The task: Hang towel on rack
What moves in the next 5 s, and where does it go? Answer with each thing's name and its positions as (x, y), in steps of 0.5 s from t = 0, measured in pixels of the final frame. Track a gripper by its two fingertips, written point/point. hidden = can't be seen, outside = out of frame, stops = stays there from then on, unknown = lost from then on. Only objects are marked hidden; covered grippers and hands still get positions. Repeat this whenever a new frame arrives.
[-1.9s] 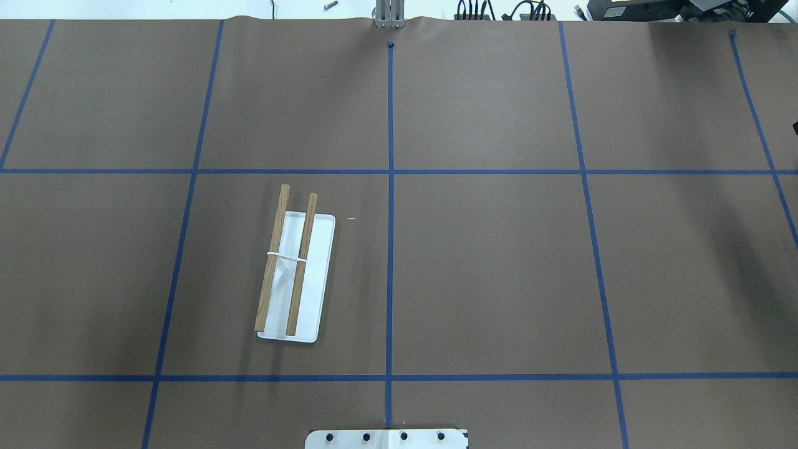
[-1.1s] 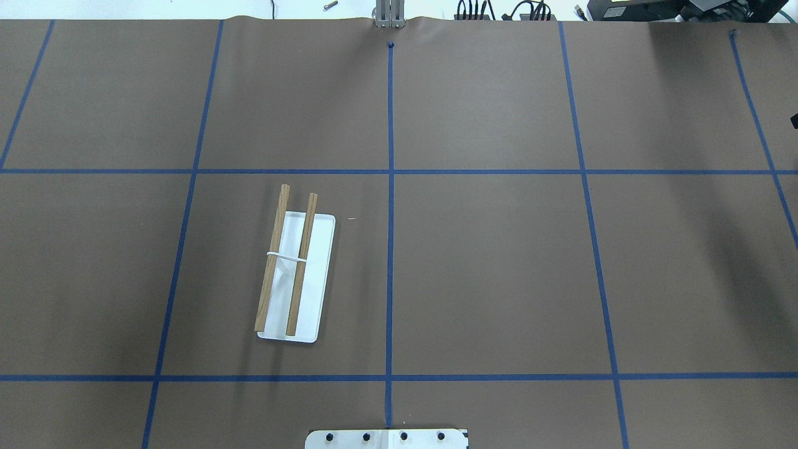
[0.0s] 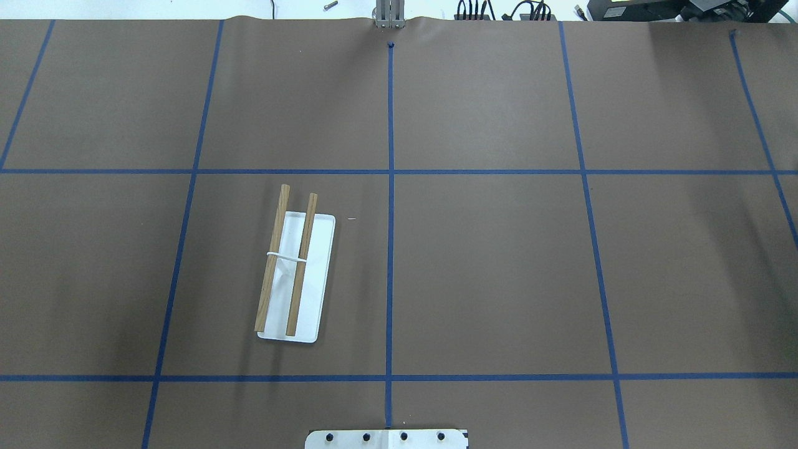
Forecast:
blue towel: hidden hidden hidden hidden hidden (766, 136) (715, 115) (596, 128) (516, 160) (452, 183) (438, 196)
robot's left gripper: outside outside outside outside outside outside outside (129, 85)/(170, 77) (238, 119)/(280, 93) (305, 148)/(339, 107) (345, 152)/(373, 104)
robot's right gripper: outside outside outside outside outside outside (753, 55)/(754, 54) (632, 72)/(633, 71) (534, 116)/(536, 115) (466, 141)/(467, 140) (439, 161)/(440, 160)

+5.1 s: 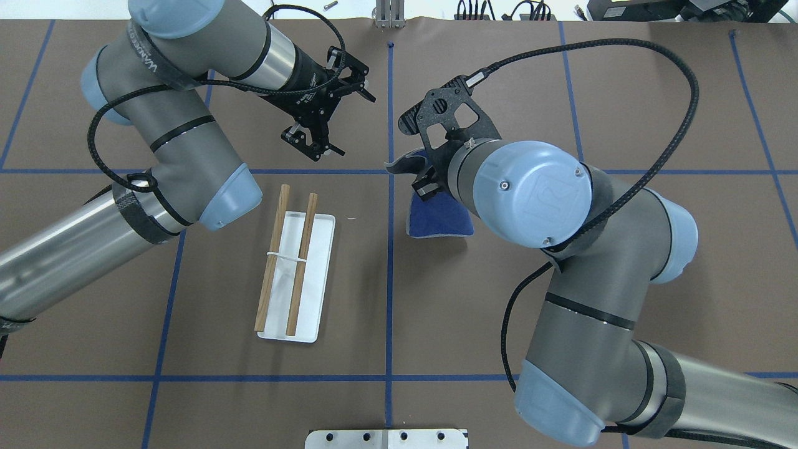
blue towel: (436, 198) (410, 206) (409, 206) (411, 205) (406, 212) (382, 230) (348, 249) (317, 242) (291, 230) (284, 230) (297, 232)
robot's left gripper: (349, 155)/(377, 107) (373, 179)/(399, 131) (394, 179)/(409, 154) (404, 167)/(404, 166) (403, 168)/(404, 167) (369, 204)/(370, 203) (332, 231)/(333, 231) (288, 223)/(289, 222) (246, 217)/(247, 217) (224, 219)/(227, 219) (195, 201)/(227, 202)
robot's right gripper: (434, 163)/(436, 162) (416, 168)/(417, 168) (413, 168)/(415, 167) (414, 177)/(421, 172) (421, 189)/(468, 167) (471, 160)/(523, 141) (523, 133)/(569, 112) (560, 115)/(603, 89) (590, 104)/(633, 77) (605, 103)/(648, 75) (614, 100)/(658, 73)

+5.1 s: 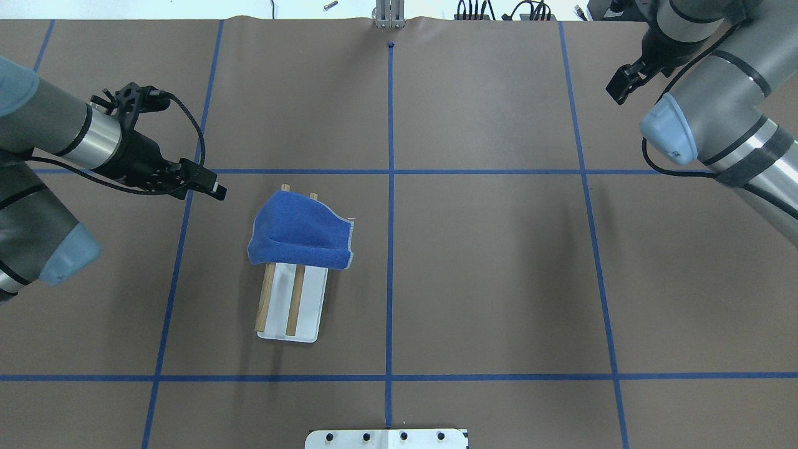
robot's left gripper: (187, 194)/(222, 195) (118, 149)/(158, 153) outside/(26, 132) outside outside outside outside outside stops
robot's right gripper: (620, 98)/(663, 72) (688, 92)/(736, 74) (787, 125)/outside outside outside stops

